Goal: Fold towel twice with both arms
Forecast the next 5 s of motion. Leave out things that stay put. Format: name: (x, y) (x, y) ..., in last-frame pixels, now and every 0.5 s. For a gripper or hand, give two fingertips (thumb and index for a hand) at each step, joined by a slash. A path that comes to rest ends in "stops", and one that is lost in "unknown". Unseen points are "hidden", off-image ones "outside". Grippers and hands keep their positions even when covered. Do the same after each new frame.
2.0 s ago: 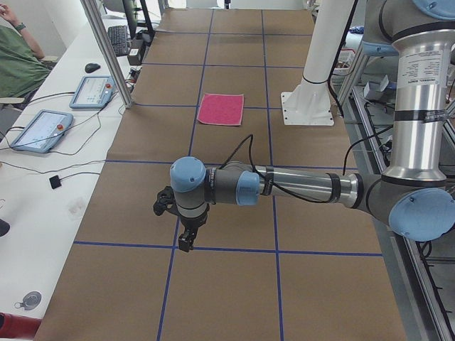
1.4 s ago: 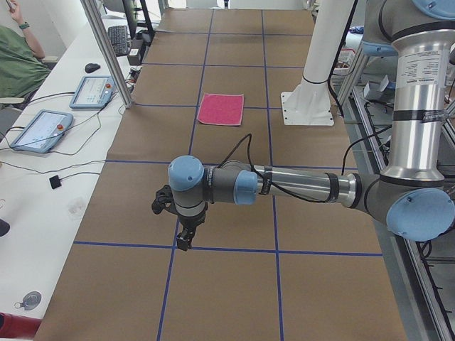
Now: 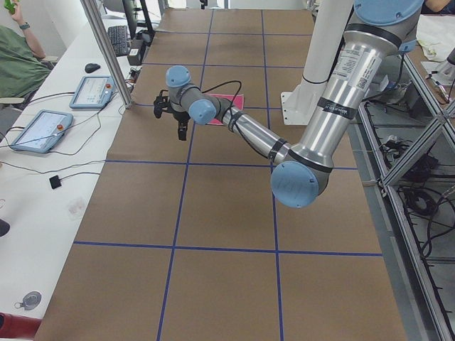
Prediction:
hand on the right: (12, 9)/(13, 4) (15, 9)/(16, 4) (17, 9)/(20, 5) (23, 9)/(26, 5) (32, 9)/(35, 6) stops
robot's left gripper: (184, 139)/(186, 122) (207, 123)/(203, 107) (227, 123)/(223, 108) (238, 124)/(233, 110) (238, 128)/(234, 114) (237, 127)/(234, 116) (237, 126)/(234, 118) (237, 126)/(235, 117) (238, 125)/(236, 118) stops
robot's right gripper: (204, 10)/(207, 7) (207, 20)/(210, 19) (214, 39)/(219, 39) (221, 50)/(225, 50) (225, 56)/(228, 55) stops

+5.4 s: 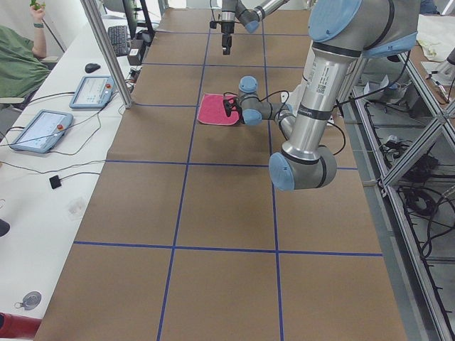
hand on the right: (33, 9)/(37, 6) (27, 9)/(31, 6) (22, 9)/(26, 6) (24, 9)/(28, 5) (26, 8)/(29, 4) (26, 7)/(29, 4) (26, 7)/(28, 3) (25, 6)/(27, 3) (25, 6)/(27, 2) stops
robot's left gripper: (240, 121)/(240, 120) (240, 120)/(240, 120) (240, 120)/(240, 120) (240, 120)/(240, 120) (240, 120)/(240, 120) (240, 120)/(240, 120) (240, 120)/(240, 120) (240, 120)/(240, 120) (240, 117)/(240, 117) (241, 110)/(241, 110) (234, 109)/(234, 109)
robot's right gripper: (225, 56)/(228, 56) (228, 65)/(231, 64) (230, 76)/(234, 75) (233, 88)/(238, 85) (237, 94)/(240, 90) (240, 96)/(242, 93) (240, 98)/(242, 95) (241, 97)/(241, 97) (239, 93)/(240, 93) (239, 86)/(239, 85) (234, 82)/(234, 82)

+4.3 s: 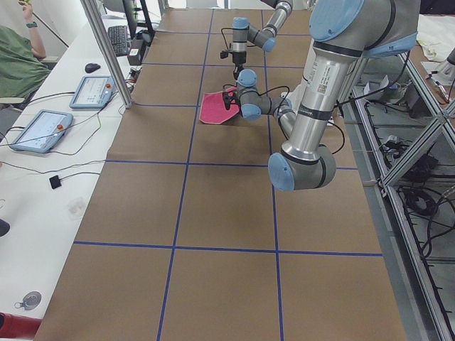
pink and grey towel: (220, 107) (219, 105) (216, 106) (214, 106) stops
robot's left gripper: (240, 112)/(240, 112) (237, 109)/(237, 109) (228, 108)/(228, 108) (218, 108)/(218, 108) (215, 111)/(215, 111) (214, 113)/(214, 113) (212, 111)/(212, 111) (211, 113)/(211, 113) stops
robot's right gripper: (238, 87)/(238, 87) (236, 83)/(236, 83) (233, 83)/(233, 83) (228, 83)/(228, 83) (223, 88)/(223, 88) (217, 89)/(217, 89) (213, 87)/(213, 87) stops

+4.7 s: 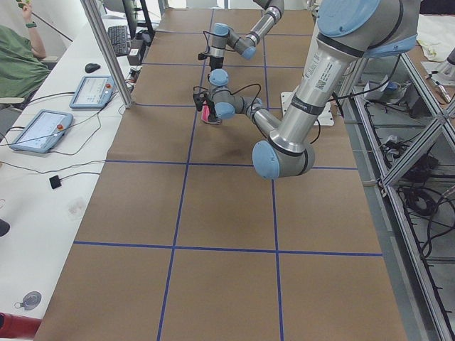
hand on the left: outside outside outside outside outside (14, 12)/(18, 9) (18, 11)/(22, 8) (24, 10)/(28, 7) (31, 8)/(35, 5) stops
hand on the right: (23, 9)/(23, 4) (20, 9)/(21, 5) (16, 10)/(18, 5) (14, 10)/(15, 6) (15, 11)/(15, 7) (15, 12)/(14, 7) (19, 12)/(19, 8) (25, 11)/(26, 7) (31, 10)/(33, 7) stops
robot's left gripper: (211, 115)/(211, 115) (211, 116)/(208, 108) (211, 118)/(206, 104) (211, 117)/(205, 104) (209, 115)/(203, 102) stops
robot's right gripper: (212, 90)/(213, 90) (210, 90)/(214, 88) (204, 83)/(210, 80) (199, 74)/(206, 71) stops

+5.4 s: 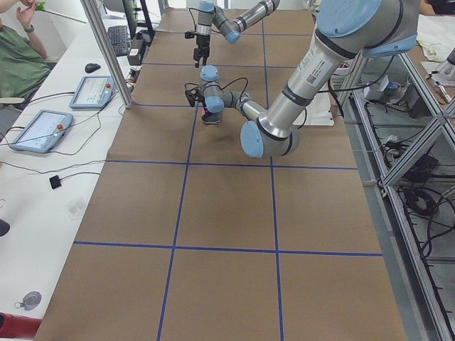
hand on the left: (30, 4)/(33, 2) (40, 24)/(44, 23) (51, 43)/(54, 44) (57, 59)/(61, 60) (54, 64)/(58, 66) (54, 65)/(58, 66) (54, 65)/(58, 66) (54, 65)/(58, 66) (54, 65)/(58, 66) (55, 62)/(59, 64) (56, 61)/(60, 62)
hand on the right: (19, 8)/(33, 5) (13, 22)/(24, 22) (7, 36)/(15, 40) (2, 45)/(8, 52) stops
robot's left gripper: (206, 115)/(200, 102) (205, 112)/(199, 99) (207, 108)/(201, 95) (209, 104)/(203, 92) (207, 105)/(202, 92) (206, 105)/(200, 92) (203, 100)/(198, 87) (196, 97)/(191, 83) (182, 98)/(176, 83) (173, 113)/(168, 98) (171, 119)/(167, 103)
robot's right gripper: (197, 68)/(204, 66) (197, 66)/(203, 64) (196, 64)/(203, 62) (196, 63)/(203, 61) (196, 62)/(203, 60) (196, 62)/(203, 60) (196, 60)/(202, 58) (196, 59)/(203, 57) (201, 65)/(208, 62) (210, 78)/(215, 75) (211, 88)/(215, 84)

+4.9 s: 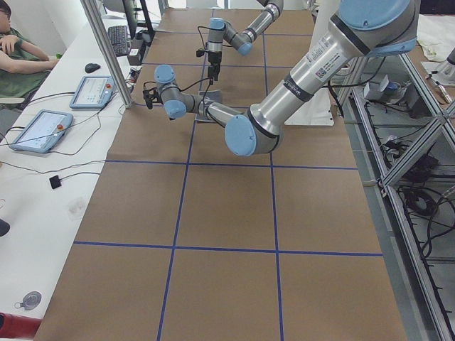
pink and grey towel: (208, 107) (208, 107) (208, 107) (208, 107) (208, 106) (210, 105) (213, 103) (216, 101) (227, 102) (240, 105) (244, 105)
robot's right gripper: (211, 86)/(216, 82) (212, 92)/(216, 87) (214, 93)/(218, 89) (215, 94)/(219, 90) (217, 93)/(218, 93) (214, 88)/(214, 87) (215, 76)/(215, 76) (231, 77)/(231, 77) (251, 88)/(251, 88) (256, 96)/(256, 96) (250, 98)/(253, 96)

